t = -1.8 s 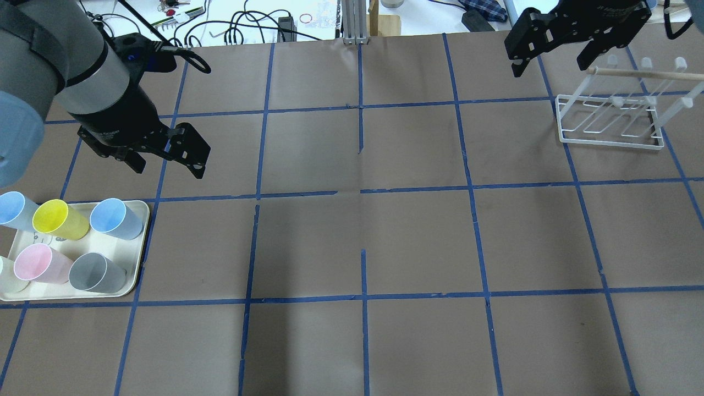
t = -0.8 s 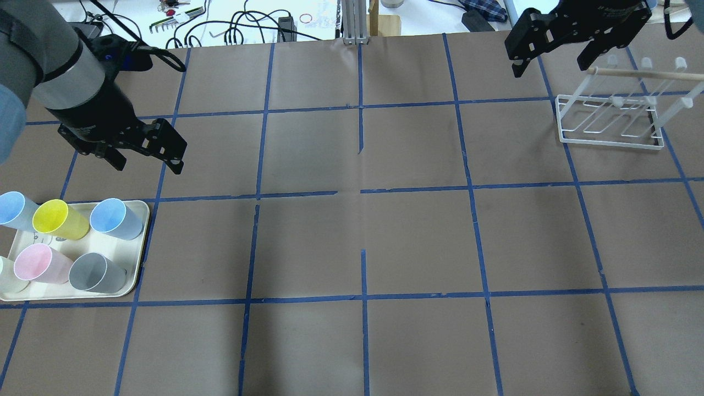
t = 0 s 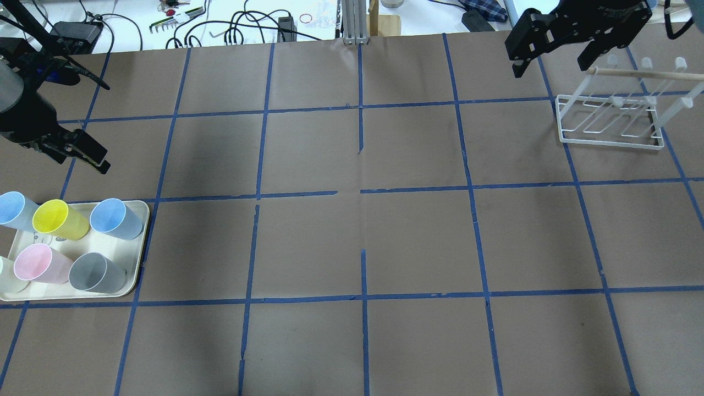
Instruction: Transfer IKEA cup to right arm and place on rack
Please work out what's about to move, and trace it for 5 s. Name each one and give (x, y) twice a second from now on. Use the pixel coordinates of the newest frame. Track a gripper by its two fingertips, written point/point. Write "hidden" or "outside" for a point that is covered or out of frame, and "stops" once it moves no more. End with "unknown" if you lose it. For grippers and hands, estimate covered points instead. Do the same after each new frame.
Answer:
light blue plastic cup: (117, 219) (117, 219) (117, 219) (117, 219) (116, 212) (114, 200) (119, 186) (188, 153) (270, 125) (350, 106) (396, 100)
robot's left gripper: (63, 162)/(105, 171) (66, 183)/(96, 195) (80, 190)/(105, 203) (90, 196)/(112, 207) (95, 202)/(115, 212) (107, 201)/(108, 202) (98, 180)/(99, 180) (157, 150)/(158, 150) (252, 136)/(253, 135) (329, 122)/(329, 121) (378, 121)/(378, 119)
robot's right gripper: (519, 72)/(579, 66) (519, 72)/(579, 66) (519, 72)/(579, 66) (518, 72)/(579, 66) (518, 71)/(578, 66) (518, 71)/(578, 66) (518, 71)/(578, 66) (517, 70)/(577, 65) (518, 70)/(578, 65) (545, 63)/(604, 61) (601, 56)/(653, 73)

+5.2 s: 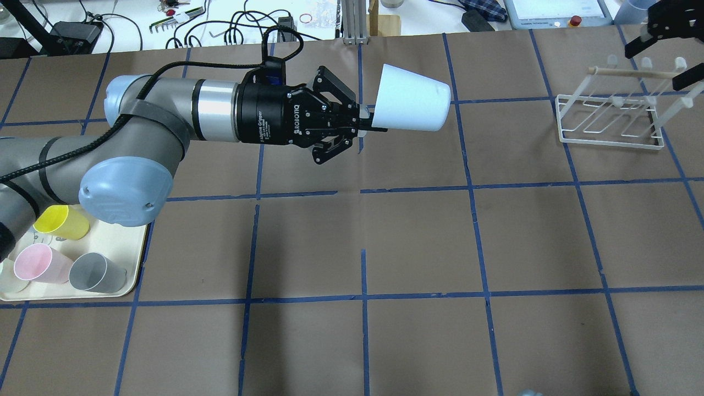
robot's right gripper: (627, 54)/(671, 84) (638, 52)/(660, 107) (619, 48)/(632, 119) (571, 52)/(585, 126) (510, 64)/(528, 136) (470, 67)/(485, 138) (444, 79)/(463, 148) (438, 87)/(457, 153) (437, 88)/(454, 151) (438, 61)/(447, 123) (436, 65)/(445, 126)

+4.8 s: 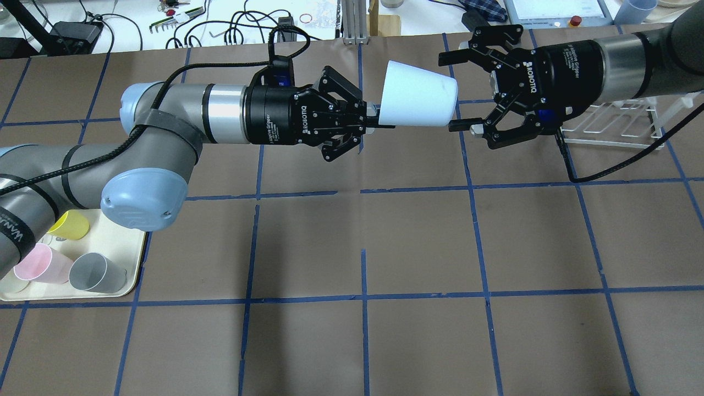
light blue plastic cup: (417, 95) (417, 95) (418, 95) (418, 95) (418, 94) (417, 94) (424, 95) (458, 104) (494, 114) (555, 120) (608, 100)
robot's left gripper: (398, 121)/(398, 119) (398, 120)/(398, 119) (398, 120)/(398, 119) (398, 120)/(398, 119) (398, 120)/(398, 119) (398, 120)/(398, 118) (397, 124)/(398, 114) (392, 136)/(396, 98) (335, 137)/(349, 97) (257, 142)/(287, 114) (181, 163)/(229, 151)
robot's right gripper: (438, 62)/(446, 123) (434, 69)/(443, 129) (432, 76)/(442, 136) (431, 77)/(440, 135) (428, 81)/(435, 129) (428, 81)/(435, 126) (437, 74)/(446, 118) (471, 78)/(485, 123) (502, 87)/(524, 127) (559, 98)/(592, 122) (602, 83)/(639, 90)

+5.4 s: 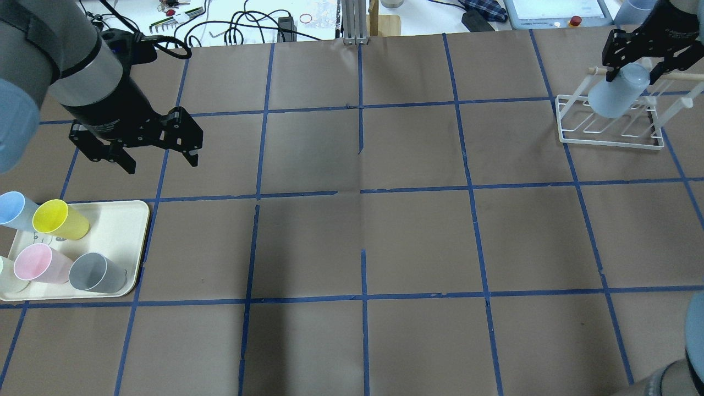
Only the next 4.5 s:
light blue plastic cup: (618, 90) (618, 94) (609, 117) stops
robot's left gripper: (136, 172)/(193, 165) (130, 192)/(190, 189) (131, 190)/(189, 188) (137, 187)/(194, 184) (139, 187)/(196, 185) (140, 195)/(197, 193) (148, 204)/(205, 201) (131, 206)/(192, 204) stops
robot's right gripper: (612, 76)/(649, 79) (613, 76)/(649, 77) (603, 80)/(649, 82) (597, 77)/(648, 79) (542, 80)/(599, 86) (494, 98)/(554, 101) (491, 98)/(551, 101) (483, 93)/(543, 96) stops

